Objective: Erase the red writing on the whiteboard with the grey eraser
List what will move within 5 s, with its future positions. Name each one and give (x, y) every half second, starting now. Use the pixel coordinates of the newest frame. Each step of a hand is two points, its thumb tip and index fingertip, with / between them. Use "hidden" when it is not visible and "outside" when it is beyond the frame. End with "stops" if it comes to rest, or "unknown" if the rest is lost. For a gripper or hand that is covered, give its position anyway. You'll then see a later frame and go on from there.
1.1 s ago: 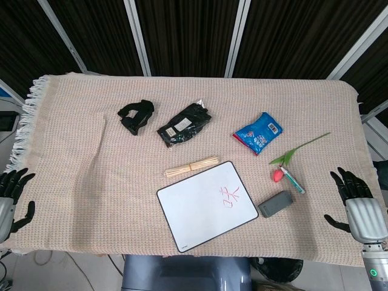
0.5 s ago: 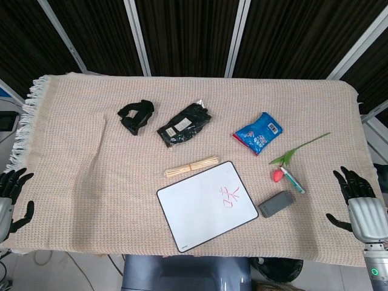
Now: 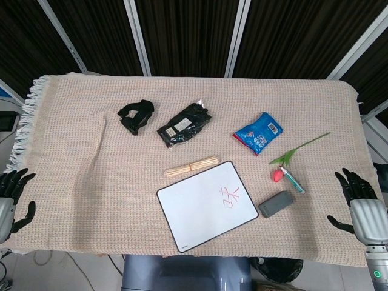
grey eraser: (276, 204) (276, 204) (276, 204) (276, 204) (276, 204) (276, 204) (271, 203) (258, 201) (233, 194) (219, 188) (222, 194)
right hand: (328, 216)/(335, 173) (314, 223)/(310, 180) (299, 224)/(285, 186) (289, 219)/(275, 188) (283, 214)/(271, 191) (280, 214)/(270, 195) (273, 211)/(265, 196) (261, 207)/(252, 192) (237, 200)/(226, 184) (222, 194)/(212, 177) (225, 201)/(214, 184)

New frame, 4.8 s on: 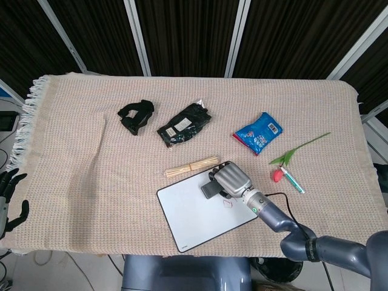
grey eraser: (218, 186) (228, 207) (235, 210) (232, 190) (239, 190) (249, 208) (276, 200) (293, 199) (293, 203) stops
right hand: (221, 193)/(210, 176) (232, 213)/(220, 197) (238, 216)/(226, 200) (235, 197)/(225, 179) (241, 196)/(232, 179) (252, 216)/(243, 199) (278, 209)/(271, 190) (293, 207)/(289, 186) (292, 212)/(286, 180) (293, 211)/(287, 171) (316, 209)/(321, 165)

